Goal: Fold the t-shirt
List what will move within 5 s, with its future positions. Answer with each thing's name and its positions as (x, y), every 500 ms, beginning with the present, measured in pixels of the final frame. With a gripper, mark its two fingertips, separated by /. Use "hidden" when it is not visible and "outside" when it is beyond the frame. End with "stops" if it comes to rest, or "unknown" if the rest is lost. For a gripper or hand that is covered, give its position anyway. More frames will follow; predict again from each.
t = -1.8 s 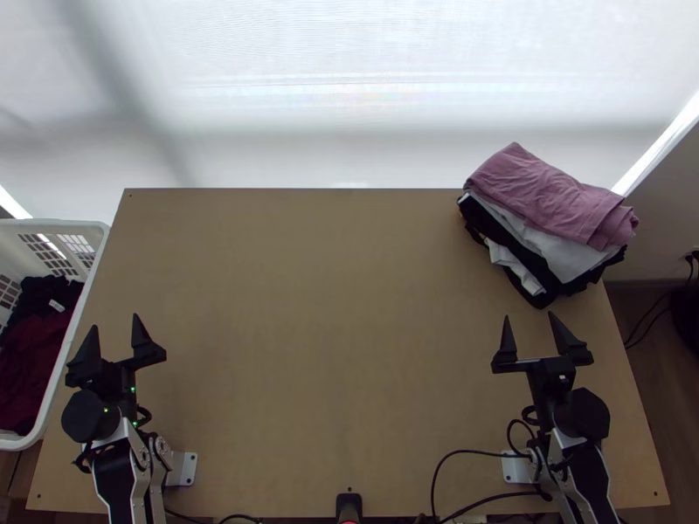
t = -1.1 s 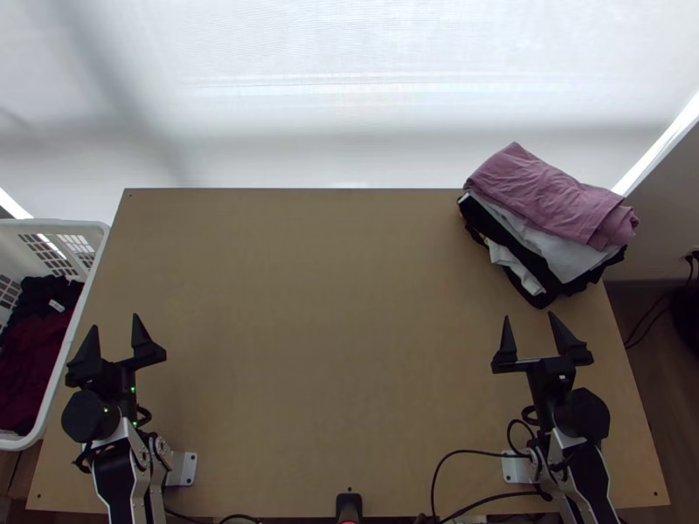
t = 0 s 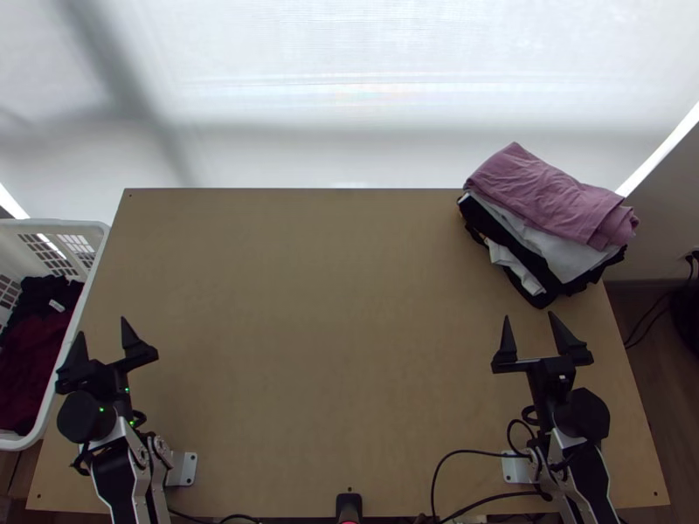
maroon t-shirt: (25, 369) (25, 369) (25, 369) (25, 369) (25, 369) (25, 369) (25, 364) (25, 344) (29, 287) (55, 211) (157, 205)
robot's left gripper: (104, 322)/(104, 322) (42, 298)/(42, 298) (1, 289)/(1, 289) outside (2, 355)/(2, 355) (33, 368)/(33, 368) (45, 384)/(45, 384) outside outside outside (112, 112)/(112, 112)

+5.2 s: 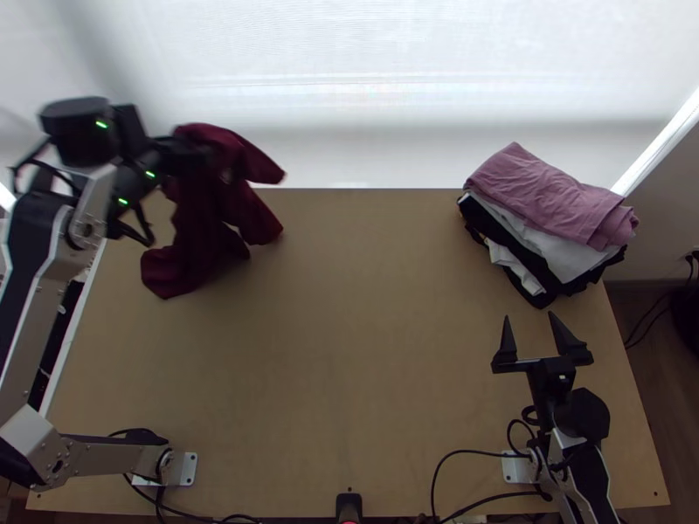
maroon t-shirt: (212, 210) (280, 272) (300, 301) (311, 313) stops
robot's left gripper: (189, 133)/(189, 133) (319, 256)/(319, 256) (356, 312)/(356, 312) (361, 288)/(361, 288) (248, 216)/(248, 216) (178, 252)/(178, 252) (179, 263)/(179, 263) (181, 268)/(181, 268) (185, 277)/(185, 277) (177, 288)/(177, 288) (164, 288)/(164, 288)
robot's right gripper: (528, 312)/(528, 312) (528, 312)/(528, 312) (528, 312)/(528, 312) (528, 312)/(528, 312) (528, 312)/(528, 312) (528, 312)/(528, 312) (509, 316)/(509, 316) (509, 317)/(509, 317) (477, 277)/(477, 277) (394, 268)/(394, 268) (328, 286)/(328, 286)

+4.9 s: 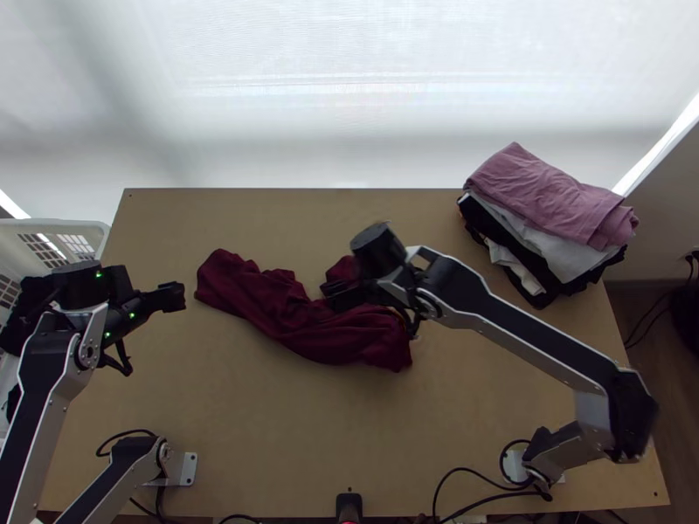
maroon t-shirt: (311, 313) (311, 313) (311, 313) (311, 313) (311, 313) (315, 313) (321, 312) (330, 309) stops
robot's left gripper: (166, 288)/(166, 288) (162, 287)/(162, 287) (163, 290)/(163, 290) (162, 288)/(162, 288) (162, 288)/(162, 288) (159, 287)/(159, 287) (160, 284)/(160, 284) (160, 284)/(160, 284) (164, 276)/(164, 276) stops
robot's right gripper: (340, 283)/(340, 283) (316, 306)/(316, 306) (308, 314)/(308, 314) (305, 309)/(305, 309) (308, 312)/(308, 312) (326, 286)/(326, 286) (389, 242)/(389, 242) (439, 236)/(439, 236) (445, 243)/(445, 243) (429, 215)/(429, 215) (400, 259)/(400, 259)

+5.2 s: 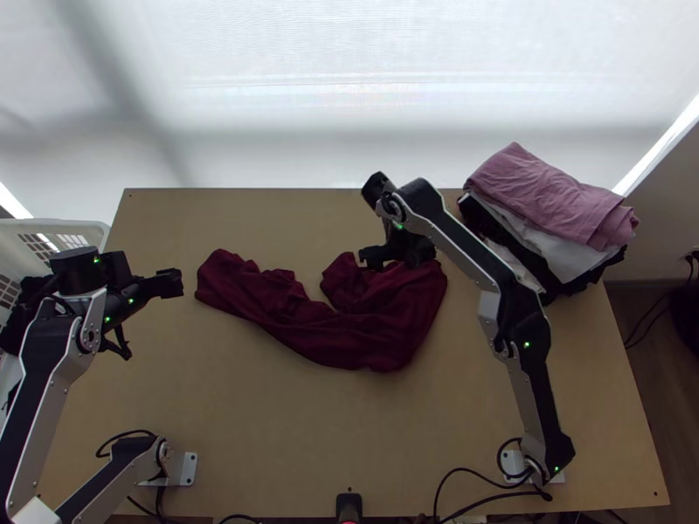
robot's left gripper: (163, 273)/(163, 273) (161, 272)/(161, 272) (160, 267)/(160, 267) (160, 267)/(160, 267) (160, 266)/(160, 266) (160, 263)/(160, 263) (161, 263)/(161, 263) (161, 263)/(161, 263) (176, 269)/(176, 269) (215, 278)/(215, 278) (229, 284)/(229, 284)
robot's right gripper: (396, 266)/(396, 266) (397, 280)/(397, 280) (424, 290)/(424, 290) (436, 297)/(436, 297) (432, 259)/(432, 259) (420, 264)/(420, 264) (430, 263)/(430, 263) (432, 267)/(432, 267) (433, 268)/(433, 268) (433, 266)/(433, 266) (435, 255)/(435, 255)

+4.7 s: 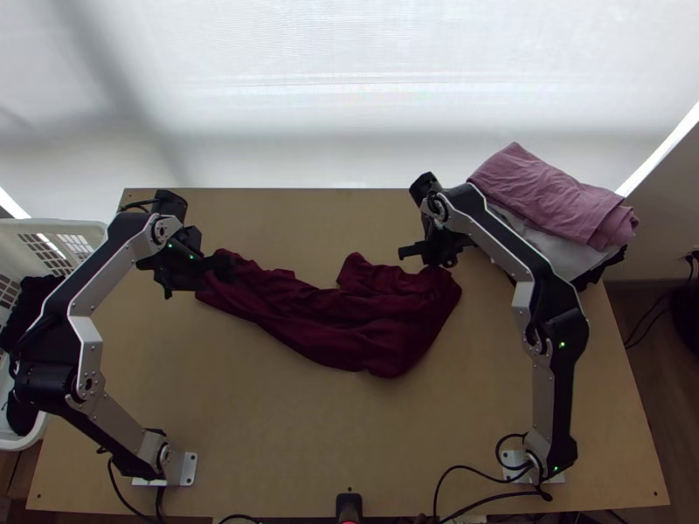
maroon t-shirt: (339, 311) (339, 310) (339, 310) (336, 289) (328, 236) (321, 183) (321, 177) (331, 244) (331, 273) (327, 292) (325, 304)
robot's left gripper: (221, 285)/(221, 285) (240, 279)/(240, 279) (252, 270)/(252, 270) (241, 240)/(241, 240) (171, 152)/(171, 152) (90, 109)/(135, 85) (33, 107)/(82, 79) (130, 237)/(173, 221) (193, 307)/(233, 300) (251, 346)/(251, 346) (255, 371)/(255, 371)
robot's right gripper: (433, 262)/(433, 262) (435, 254)/(435, 254) (434, 253)/(434, 253) (436, 244)/(436, 244) (456, 164)/(456, 164) (503, 85)/(503, 85) (558, 69)/(558, 69) (523, 158)/(523, 158) (496, 221)/(496, 221) (494, 239)/(494, 239) (495, 239)/(495, 239)

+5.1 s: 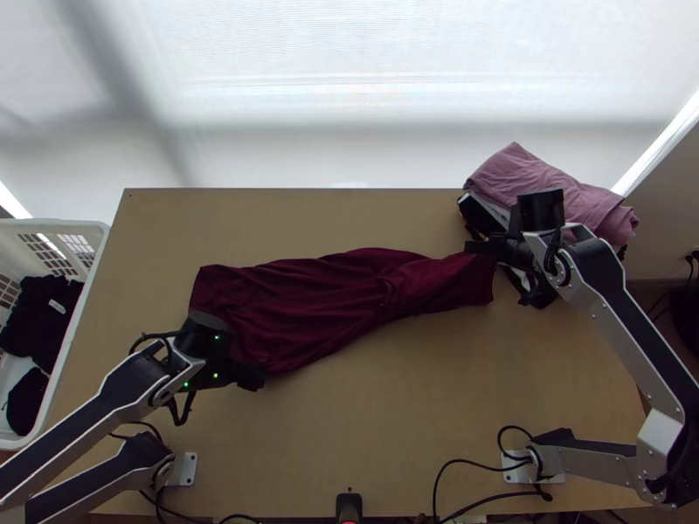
robot's left gripper: (255, 364)/(255, 364) (237, 347)/(237, 347) (217, 353)/(217, 353) (217, 358)/(217, 358) (223, 353)/(223, 353) (230, 344)/(230, 344) (226, 291)/(226, 291) (254, 279)/(254, 279) (250, 263)/(250, 263) (234, 282)/(234, 282) (239, 293)/(239, 293)

